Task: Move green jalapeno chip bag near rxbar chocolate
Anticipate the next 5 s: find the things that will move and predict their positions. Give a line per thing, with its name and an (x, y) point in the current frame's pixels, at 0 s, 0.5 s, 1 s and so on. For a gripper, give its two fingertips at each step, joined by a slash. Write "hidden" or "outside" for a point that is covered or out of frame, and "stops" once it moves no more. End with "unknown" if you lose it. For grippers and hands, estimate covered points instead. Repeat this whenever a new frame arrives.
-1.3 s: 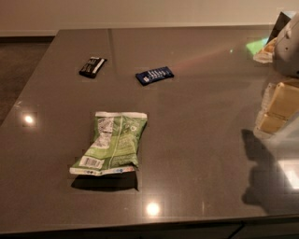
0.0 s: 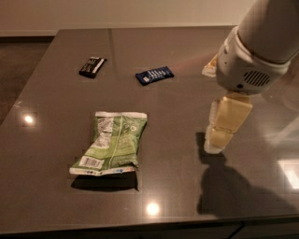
green jalapeno chip bag: (114, 144) (114, 144) (114, 144) (113, 144) (113, 144) (113, 143) (115, 138) (119, 129) (115, 113) (106, 92) (97, 72)
robot gripper with tan fingers: (212, 150)/(205, 73) (175, 165)/(173, 87) (139, 179)/(142, 101) (130, 181)/(134, 105) (122, 183)/(125, 109) (118, 176)/(121, 120) (124, 153)/(125, 141) (128, 138)/(128, 131) (122, 120)/(123, 114) (112, 99)/(113, 94) (102, 78)/(103, 73)

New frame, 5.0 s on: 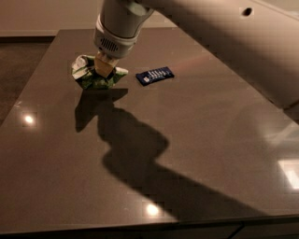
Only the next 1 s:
green jalapeno chip bag: (97, 72) (96, 68) (94, 63)
robot gripper with tan fingers: (102, 78)/(103, 73) (100, 73)/(101, 68) (98, 68)/(99, 63)

